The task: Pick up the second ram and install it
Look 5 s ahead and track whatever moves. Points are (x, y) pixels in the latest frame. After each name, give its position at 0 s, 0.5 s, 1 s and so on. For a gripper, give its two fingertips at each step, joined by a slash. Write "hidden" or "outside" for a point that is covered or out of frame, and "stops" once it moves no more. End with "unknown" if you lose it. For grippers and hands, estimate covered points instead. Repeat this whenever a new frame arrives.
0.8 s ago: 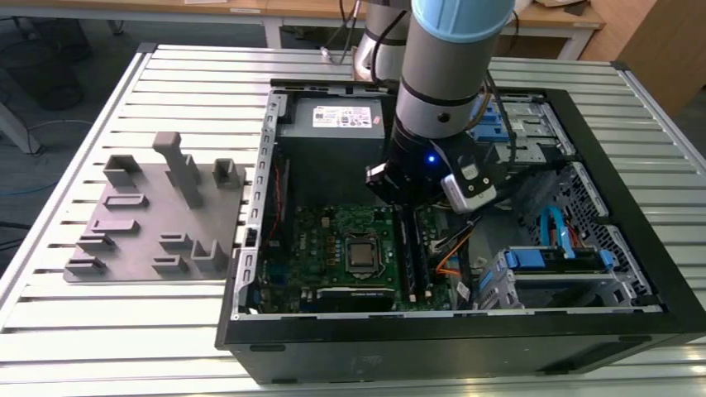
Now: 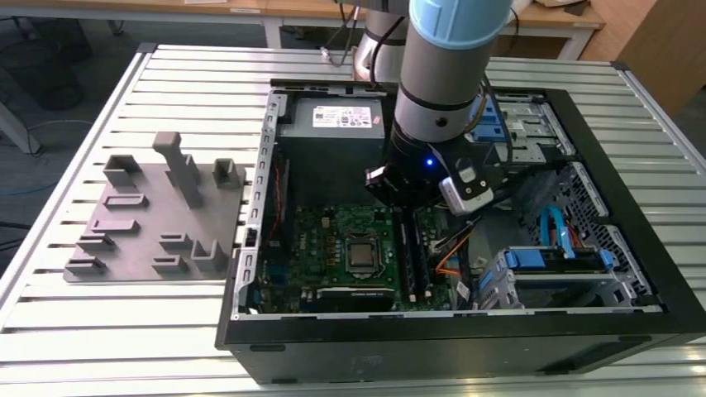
gripper: (404, 220)/(404, 220) (405, 217)/(405, 217) (406, 217)/(406, 217) (408, 228)/(407, 228) (409, 242)/(409, 242) (411, 254)/(410, 254) (411, 259)/(410, 259) (410, 261)/(409, 261) (410, 260)/(410, 260) (412, 255)/(412, 255) (414, 248)/(413, 248)

